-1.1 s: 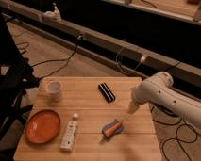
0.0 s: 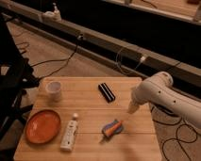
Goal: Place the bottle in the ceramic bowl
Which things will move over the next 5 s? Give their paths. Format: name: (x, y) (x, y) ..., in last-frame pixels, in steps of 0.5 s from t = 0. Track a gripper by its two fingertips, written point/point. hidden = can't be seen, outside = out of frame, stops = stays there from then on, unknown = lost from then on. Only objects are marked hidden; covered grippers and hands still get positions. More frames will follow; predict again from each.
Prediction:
white bottle: (70, 133) (70, 133) (70, 133) (70, 133) (70, 133) (70, 133) (70, 133) (70, 133) (70, 133) (69, 132) (66, 122)
robot's right gripper: (129, 111)/(133, 91) (129, 111)/(133, 91) (129, 111)/(133, 91) (125, 112)/(127, 91) (105, 117)/(97, 95) (93, 125)/(81, 104) (88, 126)/(71, 109) (83, 127)/(65, 114) (81, 132)/(64, 119) (77, 127)/(69, 119) (76, 118)/(75, 117)

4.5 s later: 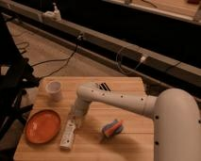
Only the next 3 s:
white bottle: (69, 132) (66, 122) (64, 112) (59, 105) (47, 109) (44, 115) (42, 118)
robot's right gripper: (77, 127)/(69, 119) (76, 118)/(75, 117) (80, 103)/(79, 102) (70, 97)/(70, 95) (58, 103)/(56, 98) (58, 114)/(52, 98) (57, 117)/(50, 100)

